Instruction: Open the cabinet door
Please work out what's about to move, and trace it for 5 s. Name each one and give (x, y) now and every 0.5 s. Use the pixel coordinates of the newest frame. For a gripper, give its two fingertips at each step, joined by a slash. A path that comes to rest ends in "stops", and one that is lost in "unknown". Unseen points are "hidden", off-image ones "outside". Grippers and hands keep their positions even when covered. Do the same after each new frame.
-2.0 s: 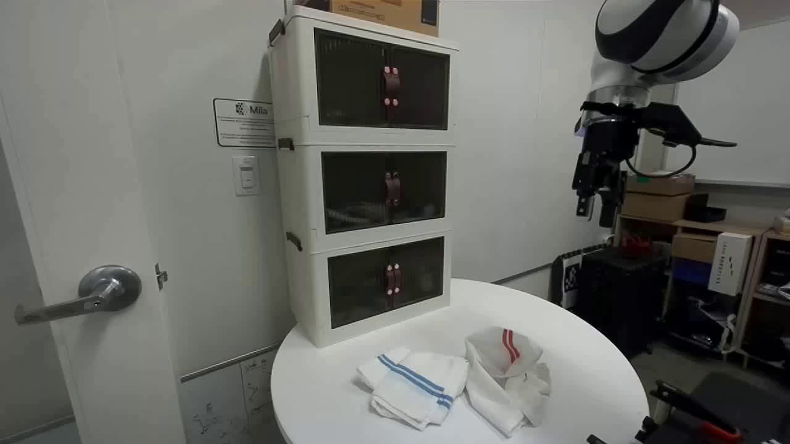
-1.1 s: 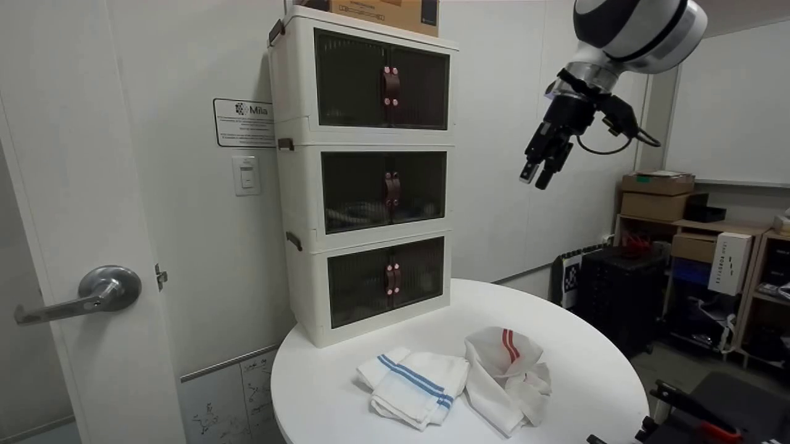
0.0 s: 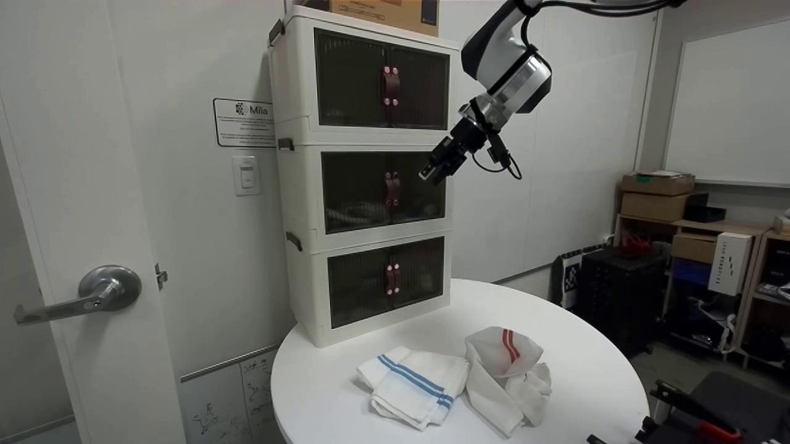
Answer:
ribbed translucent cabinet door with brown handle: (418, 186) (418, 186) (418, 186) (418, 186) (418, 186) (418, 186) (418, 186) (420, 187) (425, 187) (432, 188) (436, 189)
gripper: (434, 185)/(423, 180) (423, 194)/(412, 188) (420, 186)/(406, 179) (409, 192)/(396, 187) (404, 190)/(390, 188) (399, 190)/(386, 189) (396, 191)/(390, 191) (396, 192)/(395, 192) (405, 194)/(404, 194) (426, 195)/(420, 195) (448, 189)/(433, 188)

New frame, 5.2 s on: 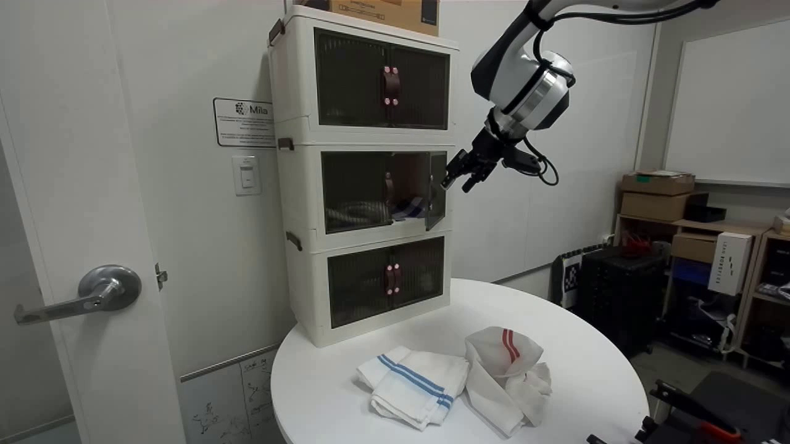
ribbed translucent cabinet door with brown handle: (436, 189) (436, 189) (436, 189) (436, 189) (436, 189) (437, 189) (439, 189) (456, 189) (469, 189) stops
gripper: (463, 191)/(443, 189) (487, 191)/(463, 190) (469, 143)/(439, 142) (451, 135)/(415, 132) (447, 148)/(413, 147) (454, 155)/(421, 156) (470, 159)/(438, 161) (489, 160)/(458, 164) (508, 162)/(481, 169) (515, 154)/(499, 162) (520, 144)/(506, 147)

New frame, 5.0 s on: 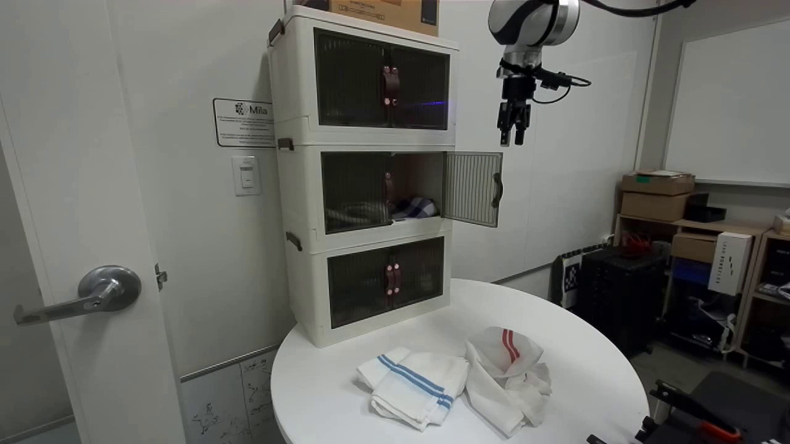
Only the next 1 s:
gripper: (520, 144)/(506, 147) (547, 121)/(531, 110) (542, 145)/(520, 135)

